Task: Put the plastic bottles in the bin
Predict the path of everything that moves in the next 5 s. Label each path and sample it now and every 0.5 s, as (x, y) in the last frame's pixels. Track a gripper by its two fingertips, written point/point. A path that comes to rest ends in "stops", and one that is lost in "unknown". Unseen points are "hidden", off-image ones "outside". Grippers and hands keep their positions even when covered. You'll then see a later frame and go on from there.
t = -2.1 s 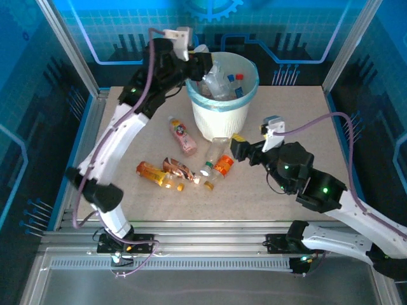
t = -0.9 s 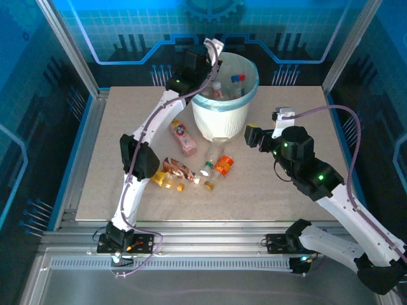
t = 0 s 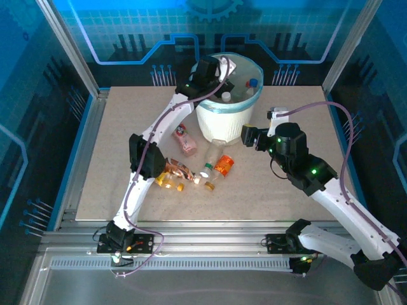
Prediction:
robot's left gripper: (216, 73)/(229, 84) (210, 49)/(227, 60) (182, 86)/(201, 92) (138, 148)/(154, 145) (141, 163)/(154, 156) (140, 167)/(154, 160) (140, 167)/(154, 161) (139, 166)/(153, 160) (139, 166)/(153, 159) (139, 166)/(153, 159) (138, 162)/(151, 156)
robot's right gripper: (247, 126)/(270, 124) (244, 122)/(266, 120) (203, 154)/(218, 140) (192, 183)/(207, 182) (183, 188)/(192, 195) (177, 184)/(184, 193) (177, 183)/(183, 193) (177, 181)/(182, 189) (179, 176)/(184, 185) (180, 174)/(182, 180) (183, 175)/(185, 180)

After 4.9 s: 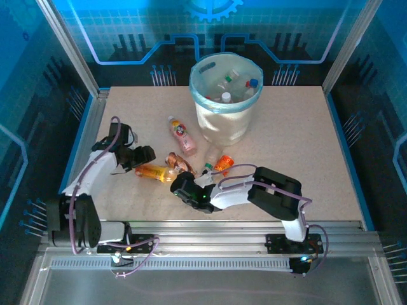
yellow-label bottle: (158, 172) (156, 166) (156, 144) (195, 67) (226, 74) (240, 83) (237, 88) (238, 86) (237, 86) (235, 86) (234, 84)
robot's left gripper: (138, 164)/(152, 157) (122, 141)/(138, 135) (96, 113)/(115, 108) (151, 103)/(169, 104) (185, 106)/(202, 111) (189, 105)/(207, 111) stops
robot's right gripper: (182, 175)/(185, 180) (184, 170)/(186, 174) (185, 135)/(190, 136) (215, 56)/(224, 54) (230, 45)/(237, 41) (240, 57)/(246, 54) (237, 65)/(243, 63) (243, 63)/(248, 61) (249, 58)/(254, 56) (246, 49)/(250, 47) (240, 56)/(243, 55)

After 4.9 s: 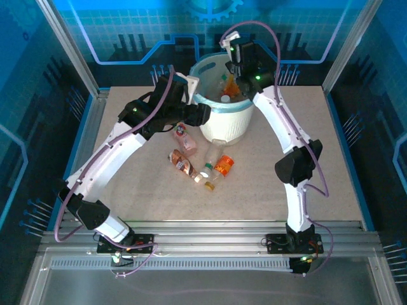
large clear plastic bottle: (220, 86) (218, 85) (217, 85) (214, 85) (212, 86) stops
yellow-label bottle: (234, 84) (233, 85) (236, 82) (232, 82) (227, 83) stops
brown coffee bottle: (184, 166) (184, 166) (184, 166) (184, 166) (184, 166) (184, 166) (184, 166) (184, 166) (184, 166) (188, 140) (194, 98)
robot's left gripper: (189, 105)/(206, 111) (187, 104)/(204, 109) (184, 104)/(201, 109) (183, 107)/(201, 112) (182, 112)/(199, 116) (179, 110)/(197, 114) (159, 133)/(178, 138) (130, 157)/(151, 158) (122, 160)/(144, 159) (123, 159)/(145, 159) (118, 141)/(141, 141)
robot's right gripper: (241, 57)/(244, 55) (232, 58)/(232, 58) (248, 49)/(248, 49) (248, 59)/(248, 59) (248, 74)/(248, 74) (240, 66)/(243, 65) (206, 131)/(216, 124) (173, 163)/(184, 150) (170, 163)/(181, 150) (175, 166)/(183, 157) (159, 130)/(168, 122)

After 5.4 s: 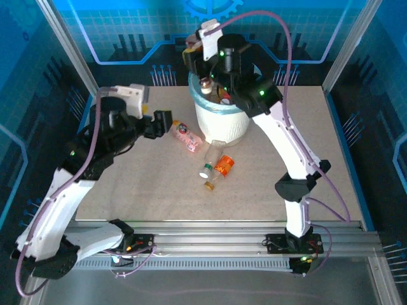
brown coffee bottle: (200, 64) (209, 76) (216, 87) (218, 87) stops
robot's left gripper: (147, 108)/(169, 112) (178, 107)/(196, 113) (176, 107)/(195, 113) (177, 109)/(195, 115) (177, 111)/(196, 117) (165, 119)/(185, 127) (141, 160)/(161, 164) (141, 172)/(160, 175) (156, 167)/(172, 184) (164, 181)/(169, 207) (167, 184)/(170, 211)
robot's right gripper: (189, 52)/(203, 46) (207, 61)/(221, 56) (204, 69)/(218, 65) (211, 75)/(222, 72) (211, 75)/(223, 72) (203, 81)/(219, 74) (178, 142)/(191, 129) (193, 177)/(201, 162) (211, 189)/(208, 172) (211, 193)/(203, 179) (210, 191)/(200, 178)

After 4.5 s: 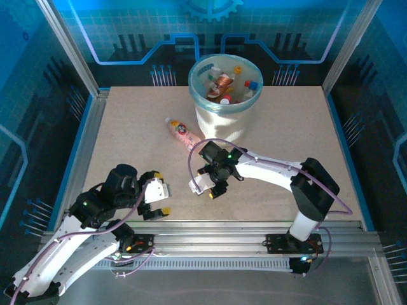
orange-label bottle: hidden hidden hidden hidden hidden hidden (219, 69) (224, 77) (229, 87) (234, 98) (234, 97)
white bin with blue liner: (225, 99) (225, 99) (225, 99) (225, 99) (225, 99) (225, 99) (225, 99) (227, 100) (230, 100) stops
robot's left gripper: (164, 181)/(169, 207) (167, 184)/(170, 211) (168, 184)/(170, 211) (169, 185)/(171, 212) (172, 180)/(175, 208) (171, 146)/(181, 174) (176, 92)/(198, 111) (186, 89)/(207, 107) (180, 91)/(202, 108) (178, 94)/(200, 110) (173, 93)/(196, 109)
robot's right gripper: (211, 193)/(203, 179) (210, 191)/(200, 178) (212, 190)/(202, 178) (212, 191)/(205, 182) (210, 188)/(206, 182) (196, 167)/(194, 157) (195, 82)/(199, 71) (209, 75)/(214, 68) (211, 79)/(218, 72) (210, 96)/(218, 83) (213, 84)/(219, 76)

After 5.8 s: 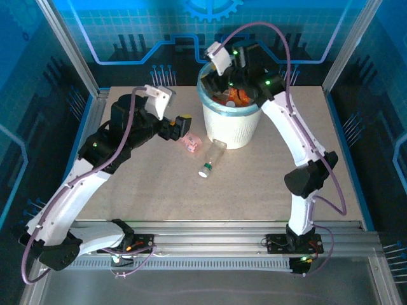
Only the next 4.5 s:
brown coffee bottle: (227, 88) (228, 86) (228, 86) (229, 81) (229, 80) (229, 80) hidden hidden (218, 78) (219, 78)
orange-label bottle: (233, 95) (232, 95) (232, 95) (233, 88) (232, 87) (232, 87) hidden hidden (230, 88) (231, 88)
clear bottle with green band: (213, 157) (213, 157) (213, 157) (213, 157) (213, 157) (214, 161) (216, 115) (221, 90) (228, 78) (229, 80)
robot's left gripper: (164, 103)/(188, 116) (149, 146)/(171, 151) (148, 161)/(169, 165) (147, 163)/(167, 166) (145, 163)/(166, 167) (145, 161)/(165, 165) (141, 138)/(163, 144) (154, 124)/(176, 129) (153, 122)/(175, 127) (156, 121)/(179, 126)
robot's right gripper: (203, 79)/(212, 69) (196, 135)/(208, 127) (212, 145)/(234, 146) (208, 144)/(228, 147) (209, 149)/(224, 151) (208, 152)/(220, 152) (192, 121)/(206, 117) (233, 50)/(248, 48) (233, 50)/(246, 45) (239, 61)/(258, 55)

